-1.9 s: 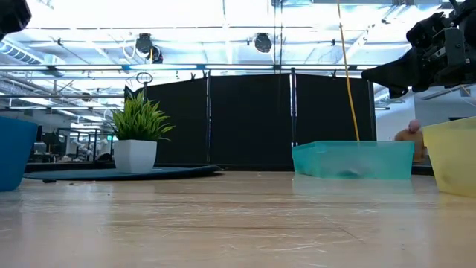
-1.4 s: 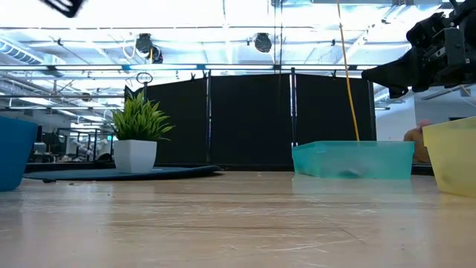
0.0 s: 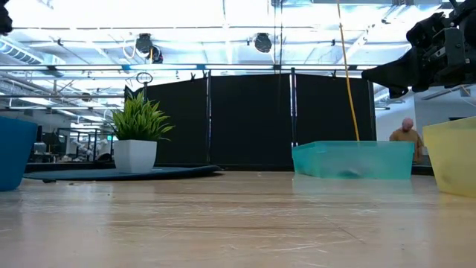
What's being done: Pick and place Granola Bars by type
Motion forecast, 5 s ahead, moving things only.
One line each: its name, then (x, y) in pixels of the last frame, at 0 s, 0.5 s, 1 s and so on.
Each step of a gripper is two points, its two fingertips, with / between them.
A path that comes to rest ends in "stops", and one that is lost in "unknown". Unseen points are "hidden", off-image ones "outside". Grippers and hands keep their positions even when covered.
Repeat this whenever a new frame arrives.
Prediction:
robot's left gripper: outside outside (75, 30)/(43, 8) (81, 41)/(55, 24) (79, 37)/(55, 22) (83, 49)/(59, 35) (87, 45)/(65, 31) stops

